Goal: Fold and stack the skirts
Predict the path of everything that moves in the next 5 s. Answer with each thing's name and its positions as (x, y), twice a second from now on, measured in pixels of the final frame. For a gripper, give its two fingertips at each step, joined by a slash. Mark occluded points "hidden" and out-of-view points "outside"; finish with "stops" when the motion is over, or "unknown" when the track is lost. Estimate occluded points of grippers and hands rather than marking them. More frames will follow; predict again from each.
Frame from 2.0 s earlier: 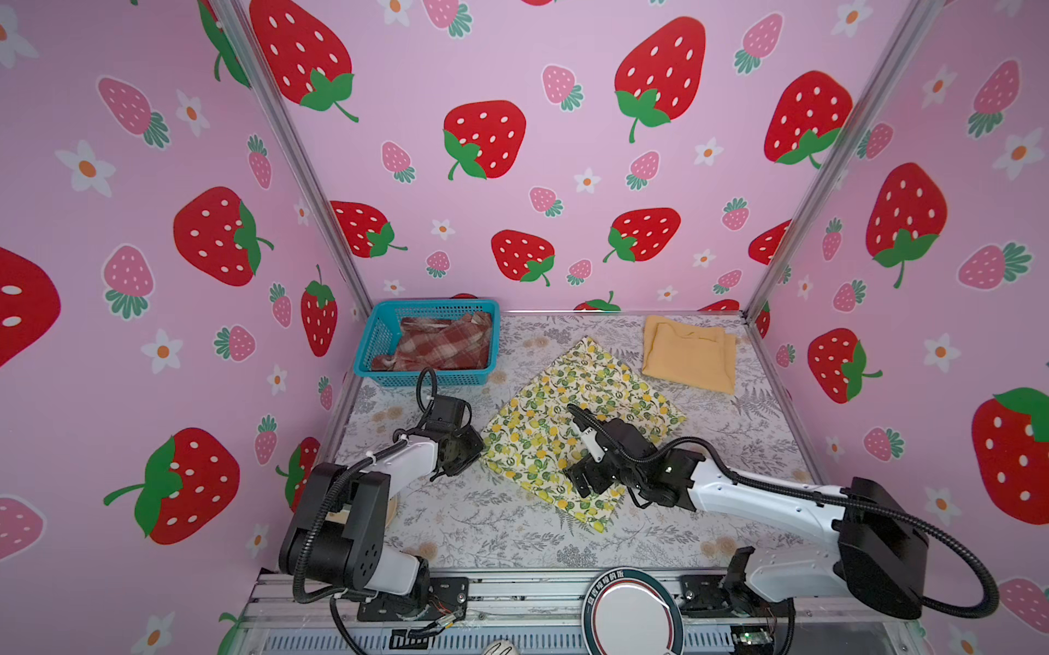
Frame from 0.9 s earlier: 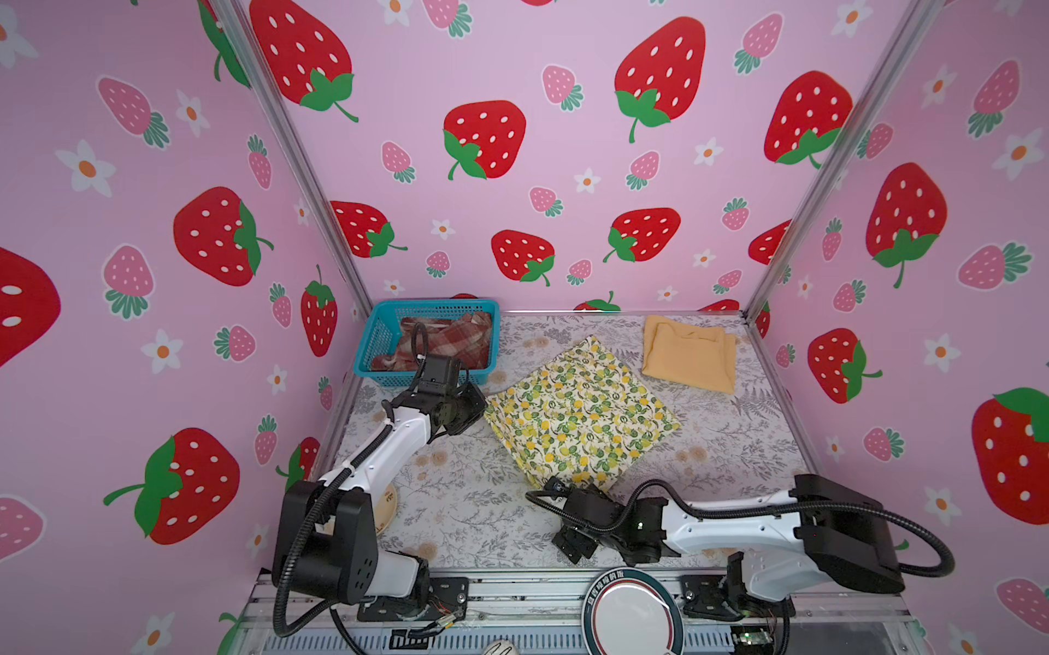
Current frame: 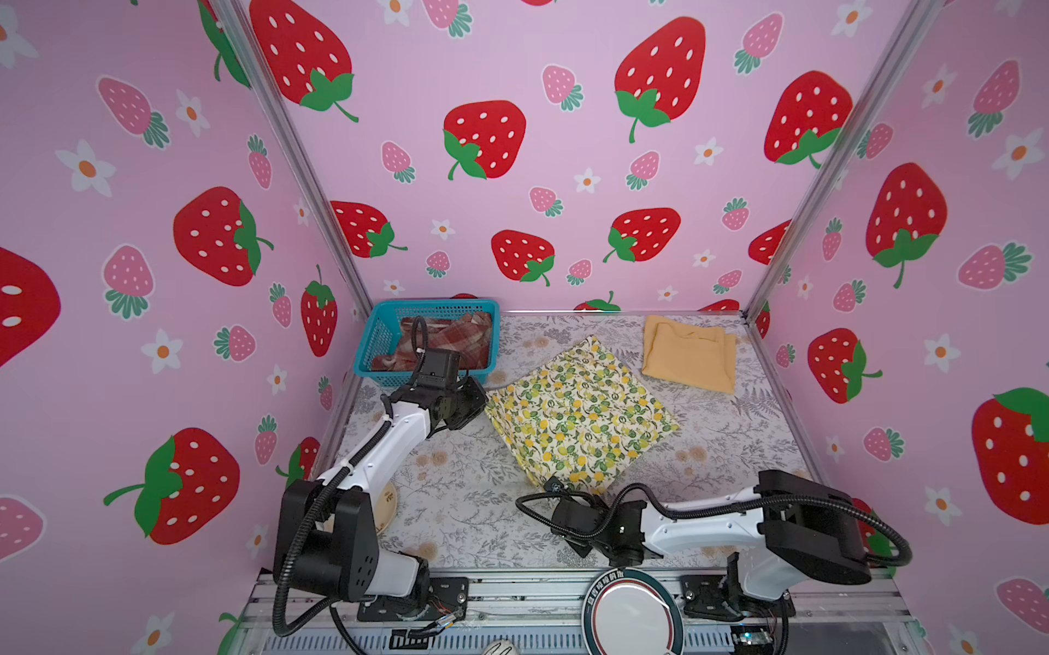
robot's left gripper: (485, 400)/(485, 400) (485, 400)/(485, 400) (480, 402)/(480, 402) (494, 392)/(494, 392) (528, 342)/(528, 342) (548, 336)/(548, 335) (559, 334)/(559, 334) (568, 338)/(568, 338) (571, 342)/(576, 337) (568, 350)/(575, 343) (547, 371)/(569, 355)
robot's right gripper: (563, 522)/(577, 508) (569, 517)/(572, 514) (562, 525)/(563, 524) (602, 482)/(602, 481) (622, 450)/(623, 449) (637, 435)/(637, 435) (643, 427)/(644, 427) (645, 430)/(646, 430) (650, 431)/(652, 432) (662, 427)/(669, 428) (631, 421)/(665, 422)

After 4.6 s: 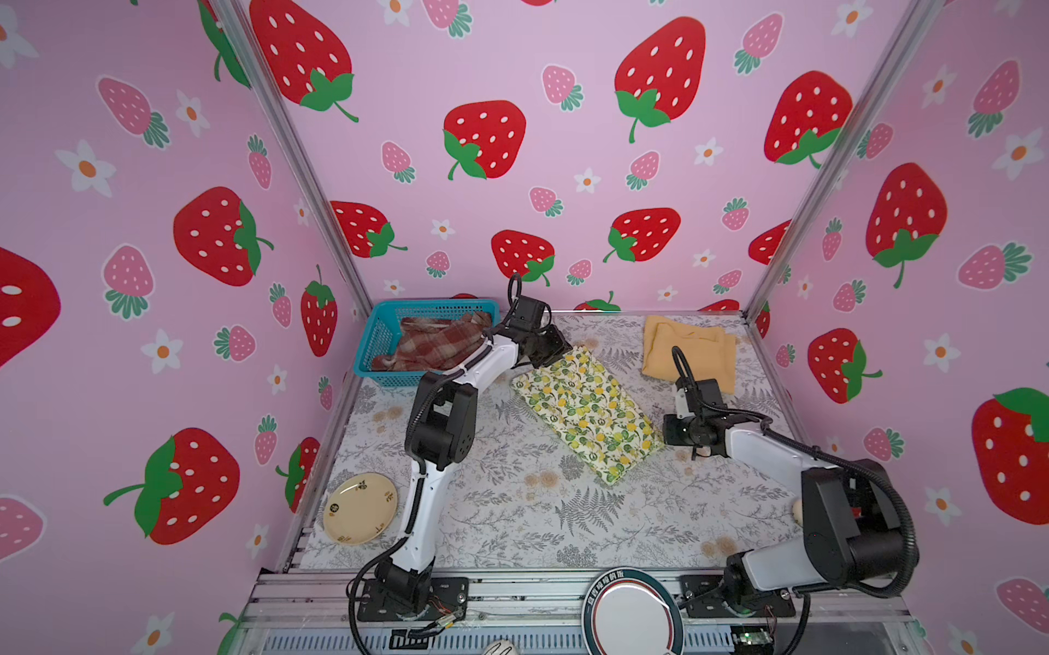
robot's left gripper: (564, 351)/(573, 344) (545, 378)/(567, 362) (537, 383)/(560, 367) (528, 384)/(554, 366) (530, 387)/(556, 370) (534, 419)/(561, 401) (531, 417)/(562, 403) (540, 391)/(571, 380) (530, 410)/(560, 396) (533, 445)/(564, 430) (548, 408)/(580, 395)
robot's right gripper: (662, 426)/(673, 428) (624, 426)/(658, 426) (620, 439)/(653, 440) (625, 433)/(658, 436) (629, 432)/(662, 435) (626, 414)/(659, 416) (619, 406)/(651, 408) (592, 432)/(624, 431) (591, 444)/(623, 443) (599, 427)/(631, 428) (620, 413)/(652, 417)

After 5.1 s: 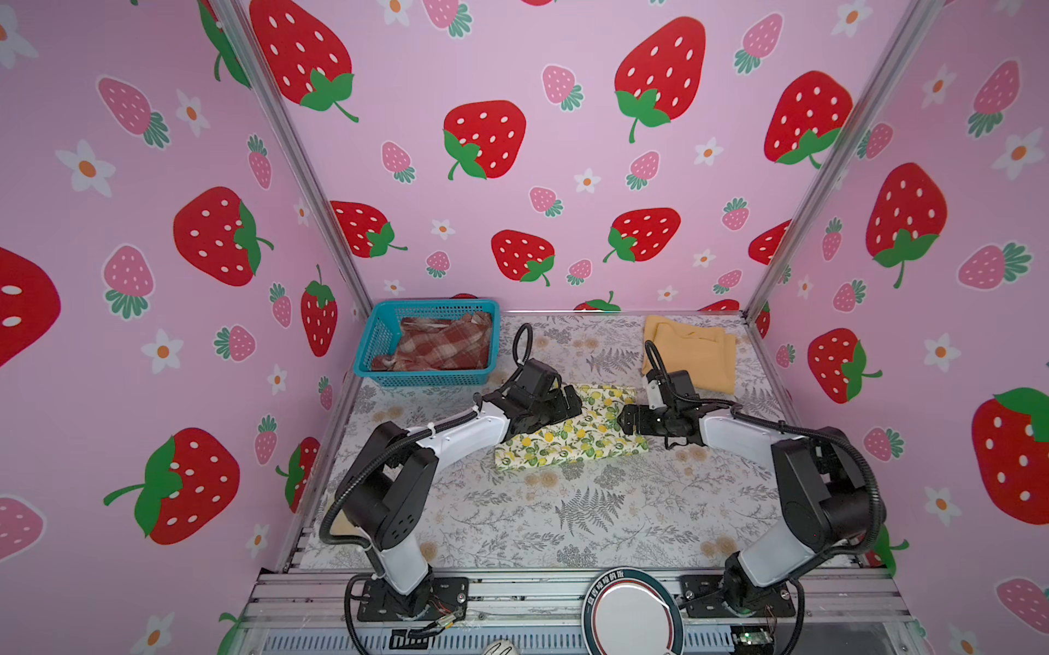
lemon print skirt: (572, 426) (572, 425) (572, 424) (583, 418) (598, 410) (603, 407) (610, 406) (613, 411) (604, 414) (594, 417) (587, 418)
robot's left gripper: (551, 412)/(582, 399) (554, 421)/(585, 408) (555, 419)/(586, 407) (558, 420)/(588, 407) (604, 424)/(636, 415) (615, 433)/(645, 423) (637, 437)/(666, 428) (583, 408)/(611, 397) (571, 423)/(598, 411) (571, 423)/(599, 412) (563, 427)/(591, 416)
robot's right gripper: (620, 416)/(651, 421) (619, 415)/(646, 419) (627, 419)/(635, 421) (637, 416)/(638, 416) (651, 403)/(652, 403) (656, 395)/(657, 395) (650, 387)/(651, 387) (655, 386)/(657, 387) (643, 388)/(644, 389) (604, 395)/(605, 395) (591, 408)/(592, 409)

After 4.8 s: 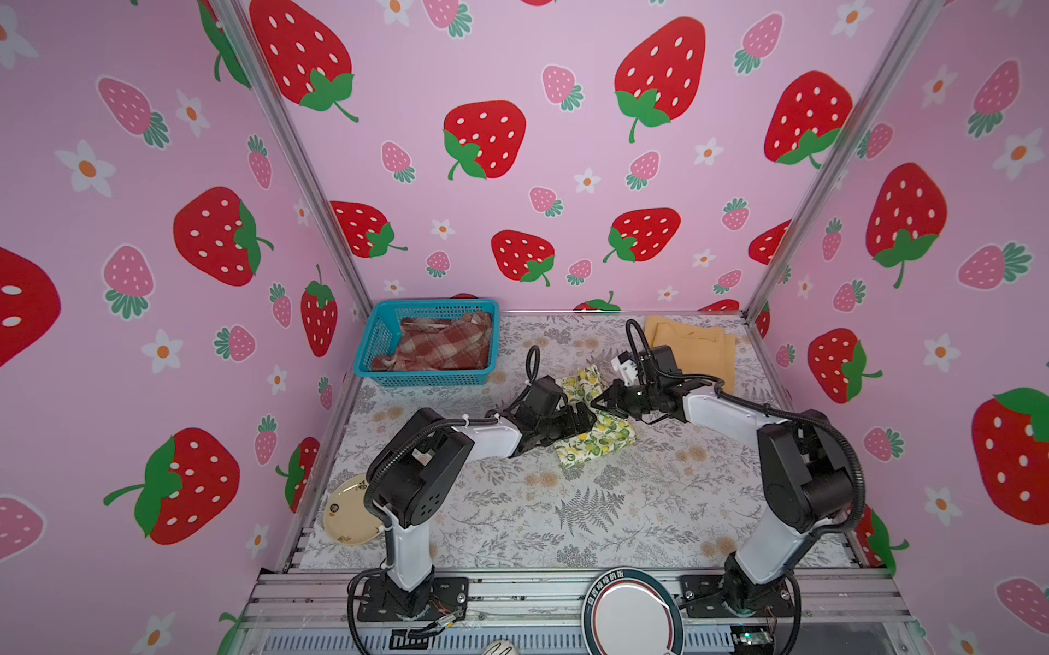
lemon print skirt: (588, 419) (585, 417) (581, 415) (578, 414) (577, 413) (577, 413) (574, 411) (567, 411) (579, 413) (580, 420) (576, 432)
robot's left gripper: (569, 425)/(597, 414) (559, 423)/(586, 411) (553, 427)/(580, 415) (545, 420)/(574, 409) (541, 425)/(570, 413) (536, 423)/(566, 411) (532, 425)/(563, 412) (529, 425)/(559, 412) (552, 421)/(582, 410) (578, 422)/(607, 411) (563, 430)/(593, 418)
robot's right gripper: (592, 404)/(593, 404) (586, 415)/(590, 418) (566, 399)/(584, 416) (566, 355)/(584, 369) (575, 375)/(597, 388) (572, 384)/(593, 397) (560, 407)/(581, 416) (560, 422)/(581, 431) (563, 350)/(582, 360) (566, 375)/(584, 386) (586, 403)/(602, 416)

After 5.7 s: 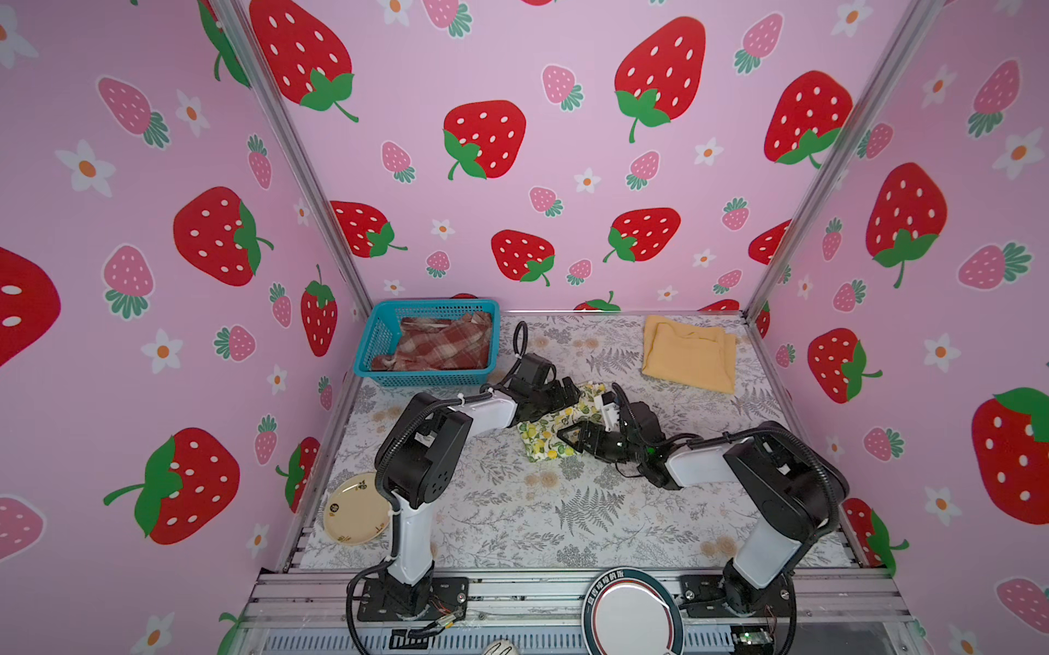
lemon print skirt: (566, 421) (564, 424) (563, 426) (562, 426) (562, 426) (580, 406) (603, 382) (642, 370) (681, 359) (691, 359) (692, 359)
robot's left gripper: (552, 402)/(580, 389) (545, 395)/(574, 381) (530, 434)/(559, 420) (533, 432)/(559, 418) (533, 432)/(559, 418) (528, 434)/(556, 420) (517, 413)/(545, 398) (517, 415)/(545, 400) (515, 414)/(543, 398) (500, 398)/(529, 382) (449, 369)/(478, 346)
robot's right gripper: (559, 434)/(577, 444) (552, 425)/(575, 425) (583, 417)/(614, 415) (587, 433)/(618, 432) (587, 427)/(601, 427) (595, 414)/(596, 414) (629, 361)/(630, 361) (676, 325)/(677, 325) (717, 335)/(721, 336) (702, 340)/(728, 347) (677, 325)/(714, 334)

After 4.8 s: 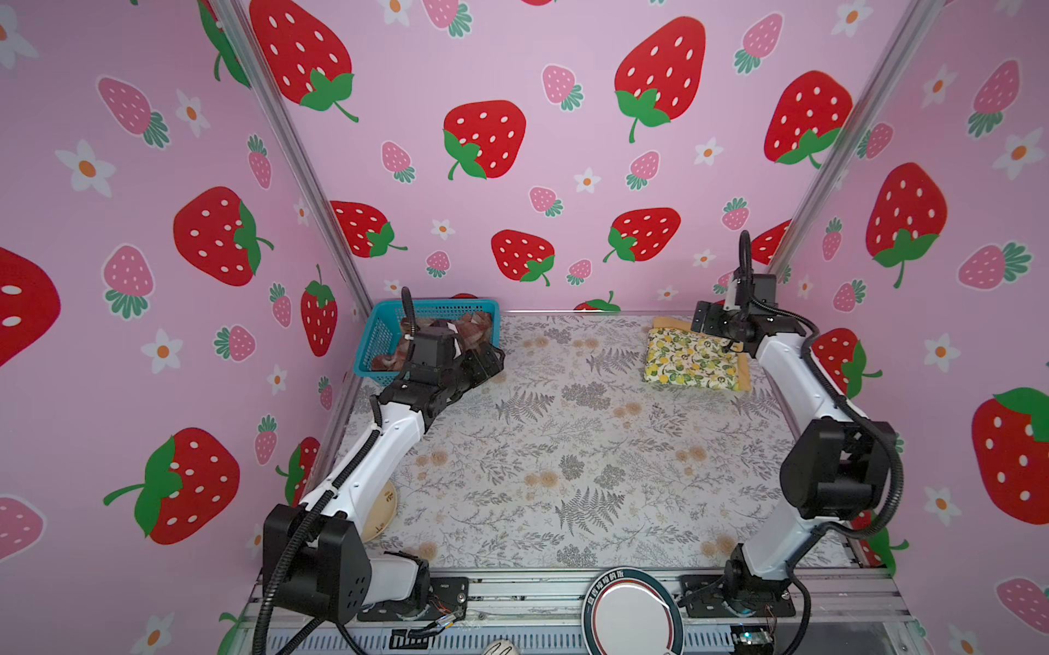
red plaid skirt: (438, 344) (438, 344) (438, 344) (438, 344) (447, 342) (470, 339) (502, 347) (570, 405) (567, 400) (602, 451) (607, 451)
robot's left gripper: (473, 371)/(502, 352) (425, 362)/(453, 336) (383, 359)/(410, 333) (392, 366)/(413, 346) (408, 359)/(410, 357) (439, 302)/(440, 301) (517, 314)/(519, 313) (562, 355)/(564, 354) (586, 347)/(589, 347) (638, 439)/(657, 445) (589, 385)/(626, 392)
robot's right gripper: (696, 312)/(734, 322) (643, 347)/(679, 352) (625, 365)/(658, 368) (622, 372)/(654, 375) (620, 373)/(651, 376) (623, 366)/(655, 370) (644, 348)/(680, 353) (652, 351)/(688, 357) (648, 354)/(683, 359) (682, 365)/(720, 376) (658, 382)/(696, 386)

